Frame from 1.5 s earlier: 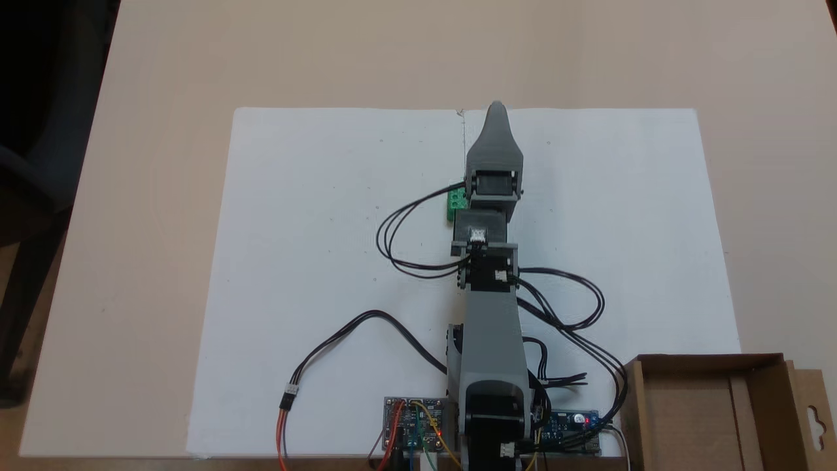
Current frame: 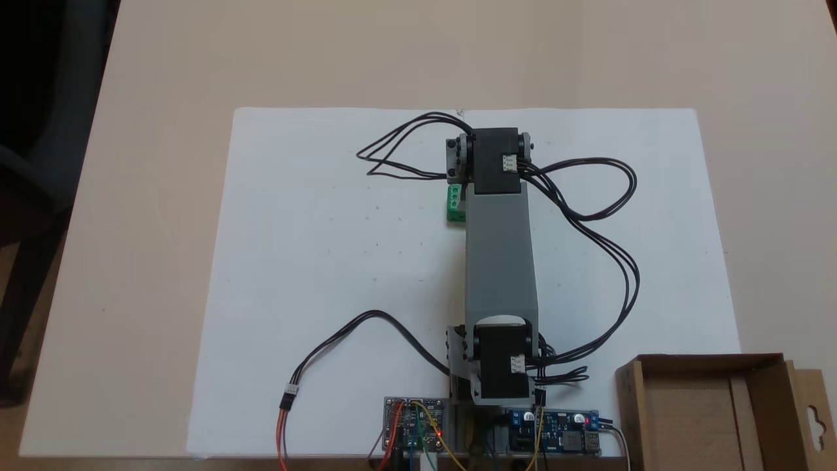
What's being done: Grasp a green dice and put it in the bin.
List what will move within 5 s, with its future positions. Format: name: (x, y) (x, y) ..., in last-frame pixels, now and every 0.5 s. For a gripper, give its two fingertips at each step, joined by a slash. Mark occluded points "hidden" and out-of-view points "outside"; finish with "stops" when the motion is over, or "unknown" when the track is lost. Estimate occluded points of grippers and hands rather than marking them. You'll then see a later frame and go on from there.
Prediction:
gripper: (465, 128)/(472, 175) (460, 128)/(469, 171) (452, 129)/(463, 170) (449, 146)/(460, 185) (440, 154)/(454, 192) (440, 161)/(453, 198) (439, 161)/(452, 197) (440, 168)/(452, 202) (442, 174)/(452, 201) (445, 185)/(452, 205) (466, 143)/(471, 165)

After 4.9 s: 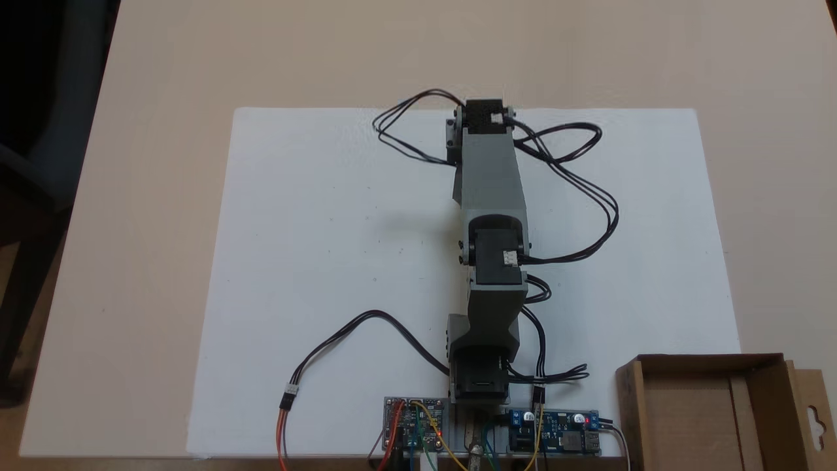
green dice: hidden hidden hidden hidden hidden hidden (738, 446) (734, 463) stops
gripper: (461, 167)/(467, 187) (480, 111)/(484, 135) (669, 191)/(648, 207) (796, 335)/(761, 327) (794, 410)/(762, 394) (766, 409)/(737, 393) (772, 418)/(719, 389) (831, 337)/(763, 324) (736, 139)/(684, 172) (559, 23)/(541, 78) (480, 56)/(476, 106)

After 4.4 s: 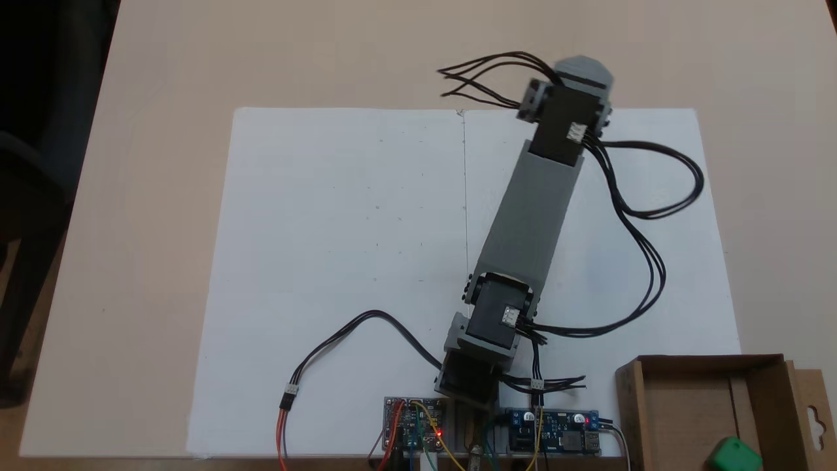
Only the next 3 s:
gripper: (591, 40)/(567, 93) (484, 42)/(480, 93) (483, 72)/(478, 117) (483, 90)/(477, 127) (481, 137)/(475, 168) (482, 151)/(476, 175) (488, 149)/(480, 161)

